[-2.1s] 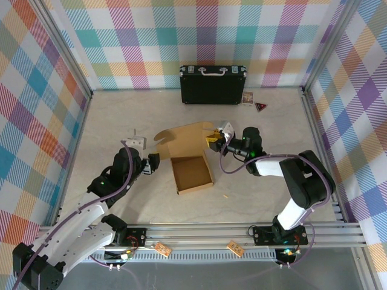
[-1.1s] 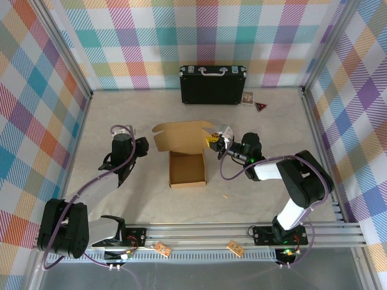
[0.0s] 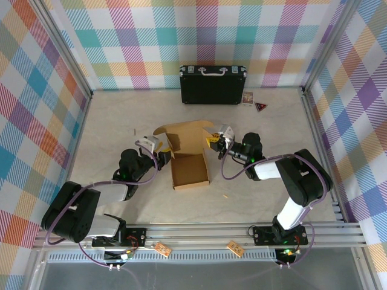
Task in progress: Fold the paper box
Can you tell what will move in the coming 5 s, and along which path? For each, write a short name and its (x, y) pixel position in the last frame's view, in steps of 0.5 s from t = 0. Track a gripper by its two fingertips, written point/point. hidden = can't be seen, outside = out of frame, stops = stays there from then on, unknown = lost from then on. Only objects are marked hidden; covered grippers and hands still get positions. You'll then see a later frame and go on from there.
brown cardboard box: (189, 153) (191, 155) (193, 155) (194, 154) (193, 154) (195, 156) (197, 158) (196, 157) (195, 156) stops
robot's left gripper: (163, 143)/(171, 148) (169, 145)/(176, 152) (175, 150)/(176, 151) (176, 150)/(176, 150) (173, 146)/(178, 151) (174, 146)/(180, 154) (177, 151)/(181, 160) (176, 152)/(181, 161) (177, 150)/(181, 157) (175, 145)/(177, 147) (177, 146)/(178, 147)

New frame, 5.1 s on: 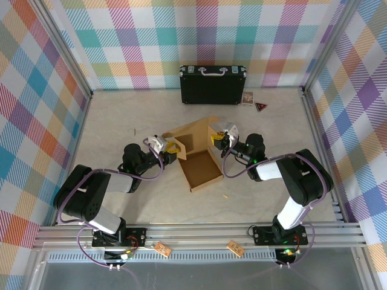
robot's left gripper: (175, 144)/(179, 149) (173, 142)/(182, 154) (166, 145)/(179, 160) (158, 139)/(174, 150) (126, 142)/(146, 140) (143, 141)/(158, 142) (153, 143)/(168, 148) (163, 138)/(176, 146) (169, 140)/(179, 149) (176, 145)/(180, 150) (180, 150)/(180, 150)

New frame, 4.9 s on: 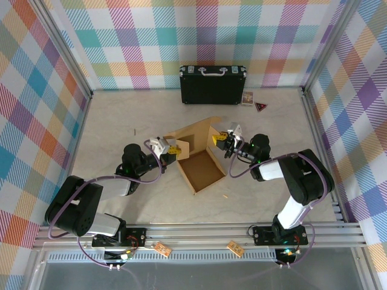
brown cardboard box: (195, 155) (194, 156) (193, 156) (192, 157) (191, 160) (192, 163) (192, 166) stops
robot's left gripper: (180, 150)/(180, 150) (178, 144)/(181, 148) (181, 147)/(182, 147) (180, 148)/(181, 149) (180, 151)/(180, 151) (180, 151)/(180, 151) (180, 154)/(181, 155) stops
robot's right gripper: (213, 137)/(213, 136) (211, 139)/(211, 139) (211, 139)/(211, 138) (210, 142)/(216, 132) (233, 129)/(244, 124) (213, 140)/(218, 133) (207, 149)/(210, 139) (206, 154)/(208, 141) (207, 151)/(207, 150) (207, 150)/(207, 149) (207, 148)/(207, 146)

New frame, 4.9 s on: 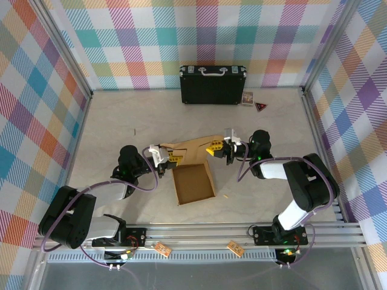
robot's right gripper: (207, 148)/(207, 148) (207, 152)/(212, 138) (222, 138)/(235, 125) (220, 133)/(232, 125) (224, 145)/(230, 145) (208, 153)/(210, 153) (208, 154)/(211, 154) (218, 150)/(226, 148) (211, 162)/(213, 142) (205, 166)/(203, 154) (202, 157)/(202, 156)

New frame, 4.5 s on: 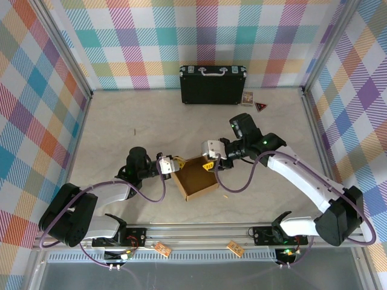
brown cardboard box: (197, 175) (195, 172) (193, 169) (194, 166) (195, 164) (195, 164) (192, 163) (194, 164) (195, 163) (196, 161) (198, 159)
robot's left gripper: (184, 162)/(185, 162) (184, 162)/(184, 163) (173, 149)/(183, 170) (139, 143)/(160, 150) (145, 146)/(166, 144) (157, 158)/(173, 156) (166, 168)/(180, 167) (167, 146)/(181, 146) (157, 157)/(171, 158) (156, 158)/(170, 159) (152, 176)/(166, 173)
robot's right gripper: (205, 166)/(203, 154) (202, 157)/(202, 156) (201, 153)/(200, 153) (202, 157)/(202, 156) (200, 164)/(200, 163) (201, 177)/(201, 176) (198, 176)/(198, 176) (201, 178)/(201, 177) (202, 174)/(201, 173) (202, 162)/(202, 161) (203, 167)/(202, 166)

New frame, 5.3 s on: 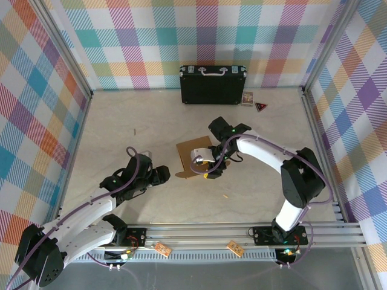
brown cardboard box: (198, 158) (198, 159) (198, 159) (197, 161) (195, 159) (194, 158) (194, 160) (195, 167) (196, 175) stops
robot's left gripper: (152, 176)/(167, 172) (158, 164)/(172, 160) (172, 166)/(185, 163) (179, 169)/(189, 167) (178, 166)/(188, 164) (174, 165)/(184, 162) (175, 169)/(184, 166) (175, 168)/(184, 165) (171, 175)/(181, 173) (163, 172)/(174, 170) (157, 184)/(169, 182)
robot's right gripper: (205, 177)/(202, 165) (207, 165)/(211, 147) (210, 158)/(221, 153) (210, 160)/(218, 158) (208, 160)/(215, 159) (207, 158)/(214, 157) (207, 159)/(214, 160) (207, 158)/(214, 159) (209, 163)/(219, 164) (219, 162)/(229, 162) (220, 183)/(230, 183)

